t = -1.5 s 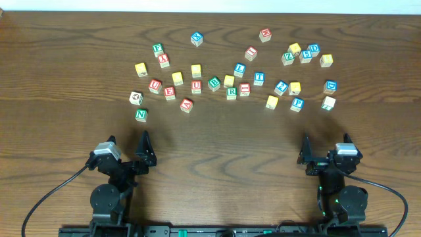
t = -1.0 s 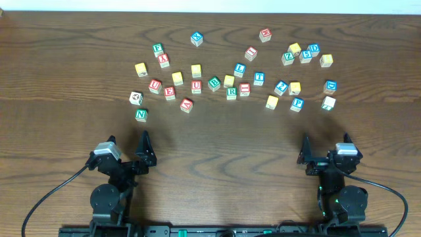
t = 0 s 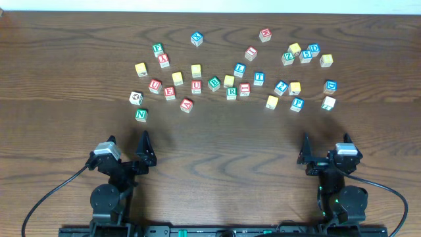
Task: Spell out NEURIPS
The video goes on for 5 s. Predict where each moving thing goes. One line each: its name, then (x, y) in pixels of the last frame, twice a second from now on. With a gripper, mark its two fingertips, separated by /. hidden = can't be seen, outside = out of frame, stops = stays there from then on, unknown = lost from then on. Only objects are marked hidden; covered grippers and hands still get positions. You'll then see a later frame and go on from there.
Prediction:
robot's left gripper: (114, 137)/(144, 132) (114, 137)/(144, 132) (114, 137)/(144, 132) (114, 137)/(144, 132) (114, 137)/(144, 132) (113, 136)/(144, 132) (114, 112)/(151, 111) (121, 110)/(155, 109) (123, 109)/(157, 110) (123, 95)/(155, 101) (123, 100)/(155, 104)

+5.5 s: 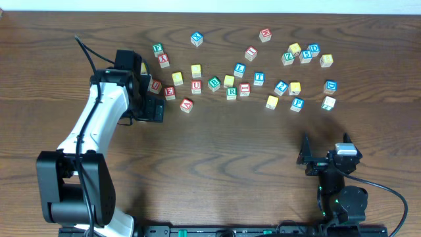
robot's left gripper: (128, 114)/(158, 117) (130, 113)/(160, 116) (128, 117)/(157, 119) (126, 115)/(152, 116) (131, 114)/(147, 115) (133, 114)/(149, 115) (134, 117)/(149, 117) (134, 115)/(150, 116) (136, 115)/(148, 115) stops

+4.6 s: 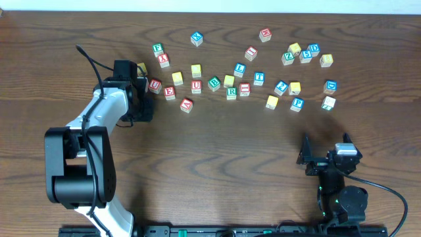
robot's left gripper: (137, 114)/(148, 115) (139, 114)/(146, 115) (137, 109)/(145, 110) (156, 120)/(165, 121) (180, 124)/(188, 125) (187, 130)/(195, 131) (186, 124)/(194, 125) (184, 128)/(192, 129) (186, 126)/(193, 126) stops

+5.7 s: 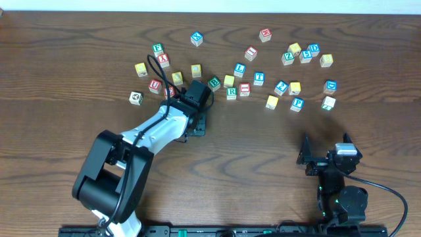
robot's left gripper: (185, 127)/(195, 128) (182, 124)/(198, 125) (173, 113)/(198, 115) (169, 118)/(195, 121) (175, 116)/(201, 120) (171, 113)/(198, 116) (149, 86)/(179, 85) (157, 86)/(182, 82) (161, 92)/(184, 88) stops

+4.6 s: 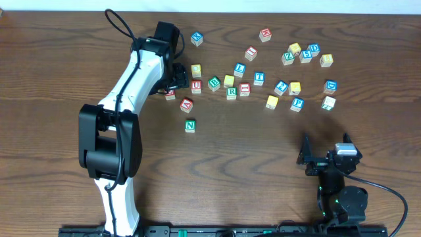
robot's left gripper: (158, 89)/(181, 85) (158, 93)/(181, 89) (160, 95)/(182, 91) (164, 95)/(178, 93) (165, 95)/(177, 93) stops

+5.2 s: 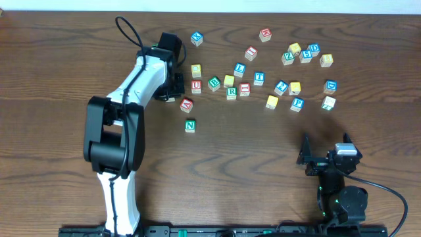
robot's left gripper: (165, 95)/(173, 94) (154, 74)/(163, 73) (186, 95)/(195, 96) (206, 122)/(214, 123) (198, 127)/(206, 127) (200, 129)/(208, 130) (201, 127)/(209, 128) (200, 126)/(207, 127) (196, 125)/(204, 125) stops

